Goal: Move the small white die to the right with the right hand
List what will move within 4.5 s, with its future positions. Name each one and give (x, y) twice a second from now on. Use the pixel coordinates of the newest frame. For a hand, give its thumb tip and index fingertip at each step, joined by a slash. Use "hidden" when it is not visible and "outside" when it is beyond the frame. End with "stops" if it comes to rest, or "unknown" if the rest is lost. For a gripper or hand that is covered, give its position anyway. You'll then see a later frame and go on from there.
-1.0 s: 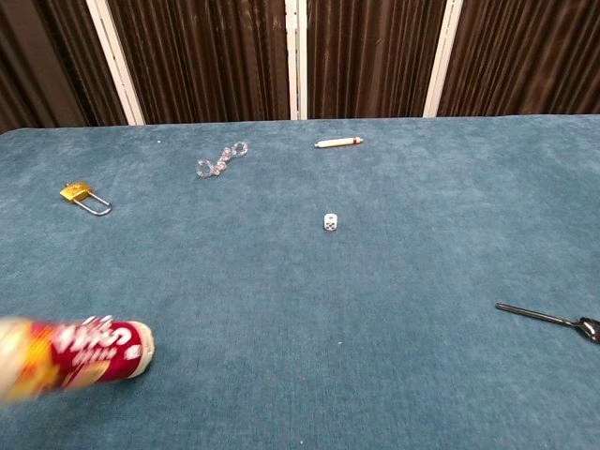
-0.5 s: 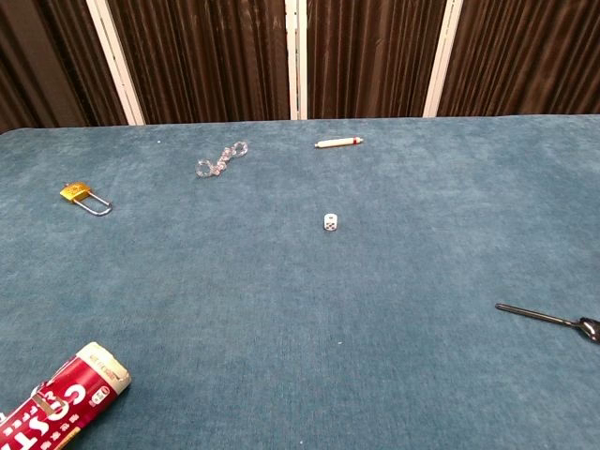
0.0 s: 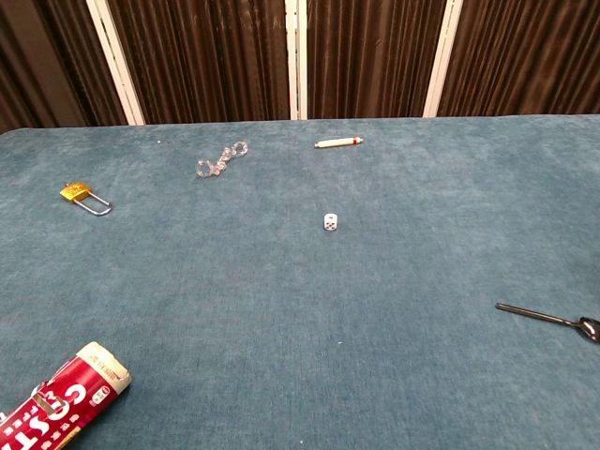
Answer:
small white die: (330, 222) (330, 222) (330, 222) (330, 222) (330, 222) (330, 222) (343, 206) (376, 166) (460, 155) (423, 192)
right robot hand: outside (484, 235)/(454, 179) (378, 218)/(366, 177) (332, 227)/(329, 199) (320, 230)/(318, 207) (324, 227)/(324, 211) (340, 210)/(341, 197) (373, 169)/(372, 156) (458, 158)/(454, 146) (495, 164)/(485, 130)

